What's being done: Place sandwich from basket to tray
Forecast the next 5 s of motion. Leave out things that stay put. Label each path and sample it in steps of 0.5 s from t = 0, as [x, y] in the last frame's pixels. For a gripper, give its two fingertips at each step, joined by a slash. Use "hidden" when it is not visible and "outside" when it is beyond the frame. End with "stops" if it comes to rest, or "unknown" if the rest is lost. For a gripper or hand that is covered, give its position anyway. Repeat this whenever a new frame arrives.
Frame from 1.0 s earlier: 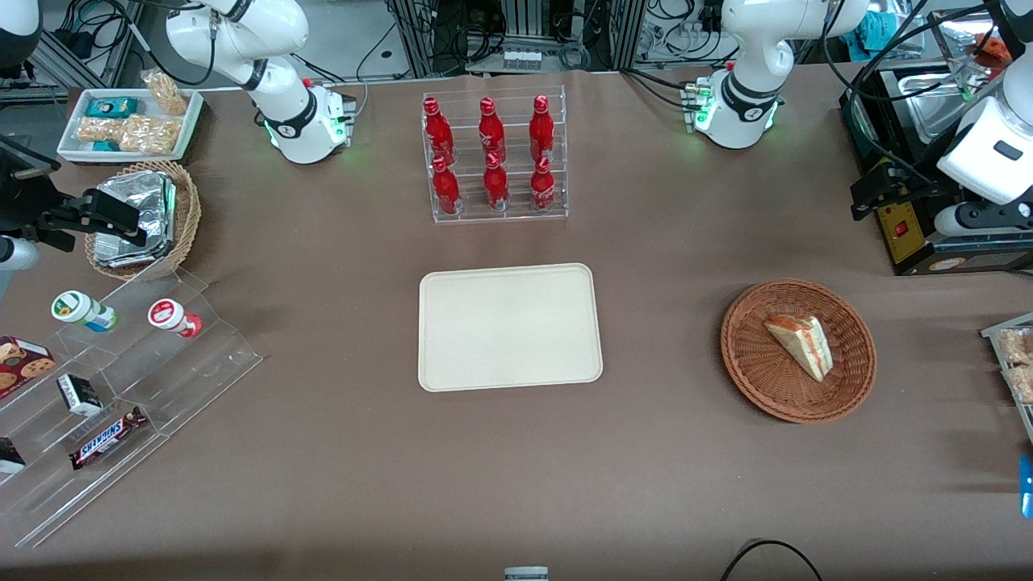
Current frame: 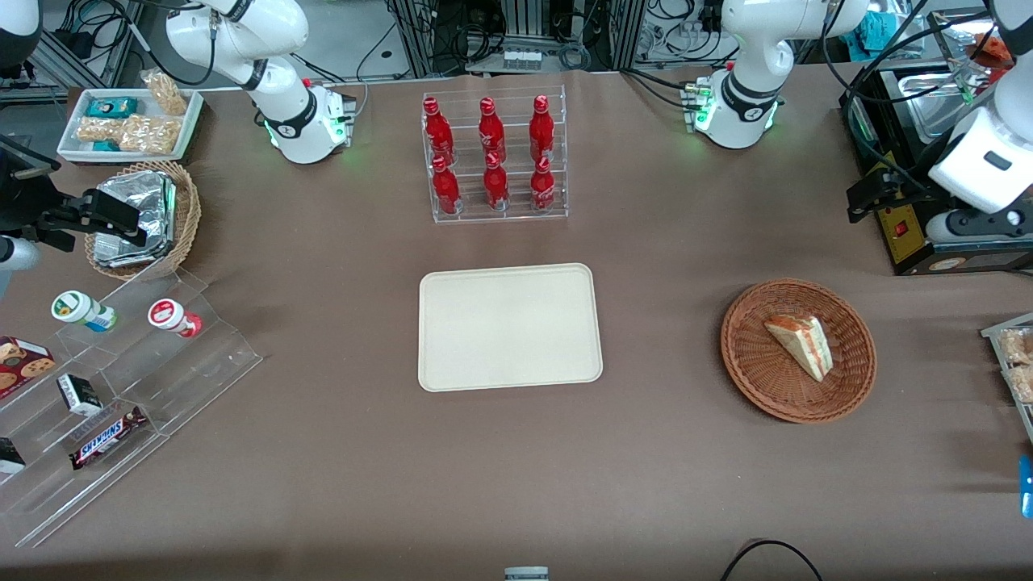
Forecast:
triangular sandwich: [802, 344] [802, 344] [802, 344] [802, 344] [802, 344] [796, 346] [743, 349] [632, 346] [540, 338] [521, 331] [508, 326]
gripper: [853, 217]/[920, 213] [832, 236]/[893, 232] [815, 305]/[866, 297] [812, 339]/[847, 311] [791, 340]/[818, 310] [798, 340]/[808, 328] [752, 330]/[758, 327] [626, 321]/[633, 319] [524, 316]/[531, 315] [505, 308]/[511, 307] [485, 311]/[519, 303]

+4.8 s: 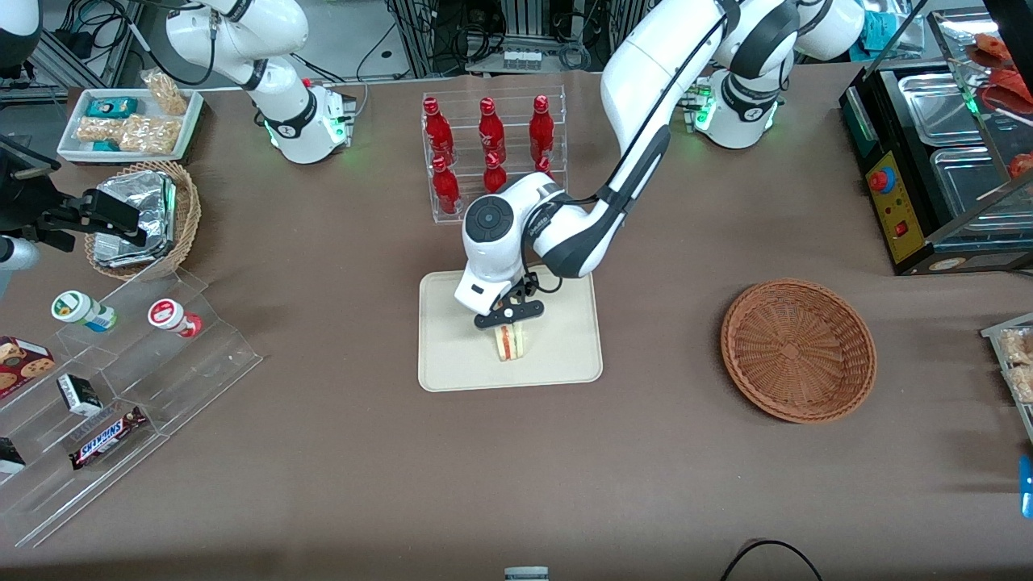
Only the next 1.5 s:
gripper: [493, 308]/[517, 302] [504, 301]/[549, 287] [616, 318]/[663, 305] [748, 278]/[805, 276]

